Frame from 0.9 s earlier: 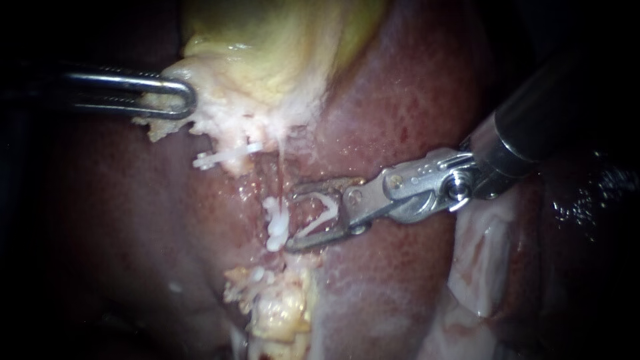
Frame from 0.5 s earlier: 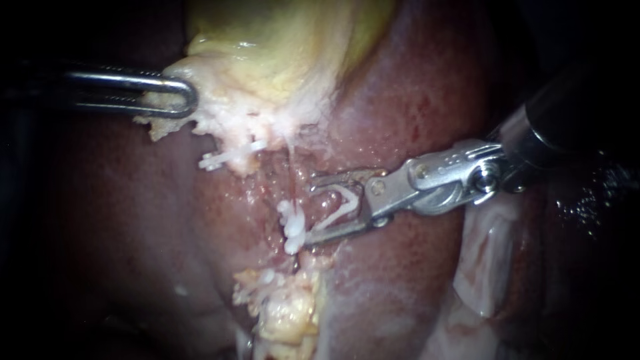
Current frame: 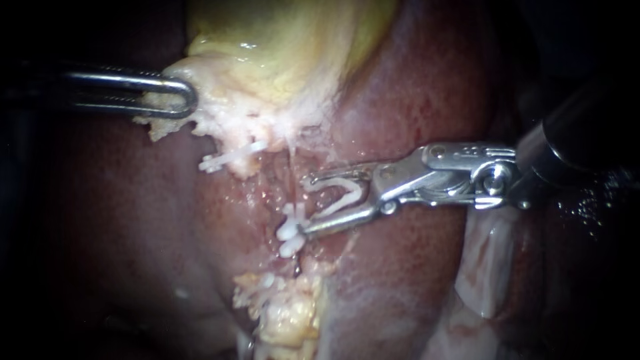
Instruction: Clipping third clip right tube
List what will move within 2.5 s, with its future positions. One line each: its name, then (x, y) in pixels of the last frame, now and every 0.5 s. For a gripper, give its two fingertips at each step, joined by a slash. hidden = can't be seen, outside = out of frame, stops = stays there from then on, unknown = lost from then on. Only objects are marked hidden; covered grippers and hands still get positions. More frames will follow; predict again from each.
white surgical clip: (335, 197) (323, 194) (310, 190) (300, 188) (291, 190) (283, 191)
right gripper: (305, 180)/(299, 231) (290, 178)/(286, 226) (275, 175)/(273, 220) (262, 176)/(262, 215) (254, 181)/(254, 210) (245, 187)/(246, 205)

